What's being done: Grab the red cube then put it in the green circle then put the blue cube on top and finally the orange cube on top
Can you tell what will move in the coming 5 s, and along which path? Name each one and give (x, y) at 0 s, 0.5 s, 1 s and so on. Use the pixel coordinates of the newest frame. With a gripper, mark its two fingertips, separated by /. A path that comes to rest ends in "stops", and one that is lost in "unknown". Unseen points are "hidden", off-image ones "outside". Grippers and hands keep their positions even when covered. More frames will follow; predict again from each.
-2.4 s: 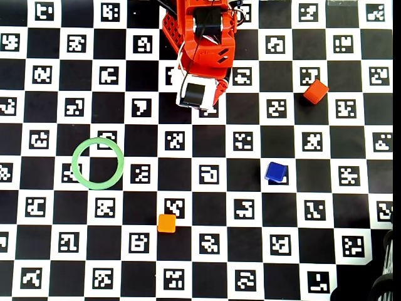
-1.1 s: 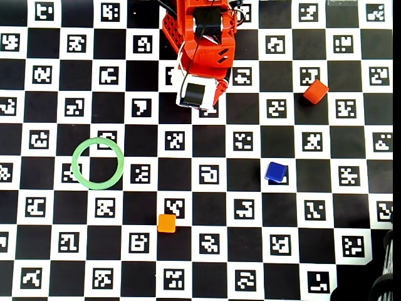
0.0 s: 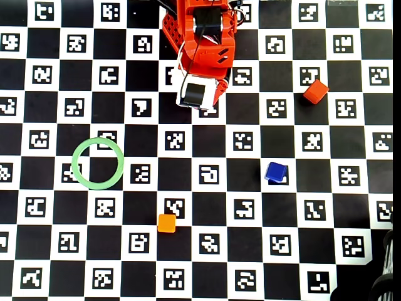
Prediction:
red robot gripper: (207, 97)/(207, 93) (207, 97)/(207, 93) (207, 97)/(207, 93) (211, 92)/(211, 88) (224, 92)/(224, 84) (255, 104)/(248, 83) (294, 121)/(278, 82) (308, 118)/(295, 78) (321, 115)/(312, 74) (334, 112)/(330, 70) (322, 121)/(318, 81)

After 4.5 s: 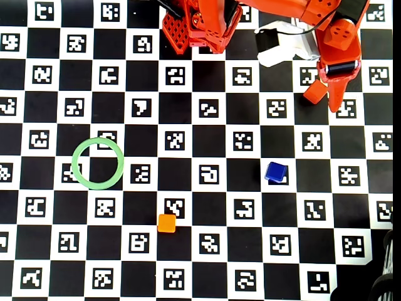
red cube: (316, 92) (316, 92) (316, 92) (316, 92) (316, 92) (316, 92) (316, 92) (316, 92) (316, 92) (317, 93) (313, 101)
red robot gripper: (334, 112)/(330, 70) (322, 121)/(318, 81) (318, 124)/(313, 84) (320, 122)/(313, 84) (322, 120)/(312, 84) (329, 118)/(311, 84) (336, 115)/(311, 85) (341, 113)/(311, 85) (344, 110)/(311, 86) (334, 104)/(311, 87) (322, 108)/(306, 95)

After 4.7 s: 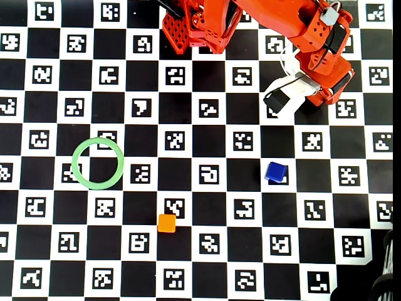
red cube: (318, 94) (310, 105) (284, 120) (252, 130) hidden hidden hidden hidden hidden hidden hidden
red robot gripper: (327, 101)/(311, 88) (319, 113)/(303, 99) (292, 128)/(278, 113) (229, 144)/(220, 125) (168, 151)/(164, 130) (125, 159)/(124, 138) (90, 166)/(91, 145) (78, 170)/(81, 150) (92, 174)/(93, 154) (96, 177)/(98, 157) (96, 175)/(97, 154)

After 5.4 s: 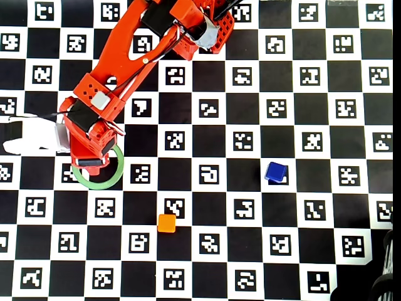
red robot gripper: (94, 174)/(95, 153) (93, 173)/(94, 152) (95, 175)/(96, 154) (97, 177)/(98, 155) (98, 177)/(98, 156) (98, 177)/(100, 155) (102, 177)/(101, 151) (102, 184)/(101, 150) (101, 187)/(101, 149) (100, 187)/(100, 149) (92, 187)/(95, 147)

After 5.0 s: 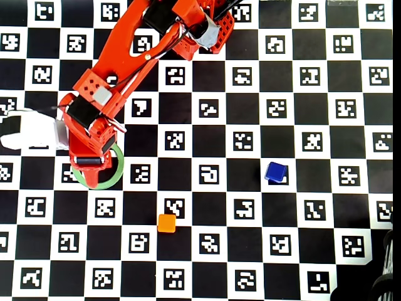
red robot gripper: (92, 187)/(95, 147) (98, 185)/(101, 144) (157, 193)/(161, 152) (233, 197)/(236, 157) (273, 193)/(276, 152) (283, 196)/(285, 154) (279, 199)/(280, 158) (274, 199)/(278, 161) stops

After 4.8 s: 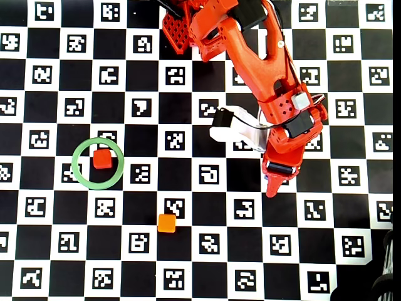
blue cube: (276, 172) (276, 172) (276, 172) (276, 172) (266, 163) hidden hidden hidden hidden hidden hidden
red robot gripper: (269, 196)/(279, 161) (275, 198)/(282, 161) (277, 191)/(282, 162) (278, 185)/(281, 163) (271, 177)/(272, 154) (236, 171)/(235, 148) (178, 170)/(177, 148) (113, 170)/(113, 149) (96, 175)/(95, 155) (94, 179)/(93, 158) (97, 177)/(97, 156)

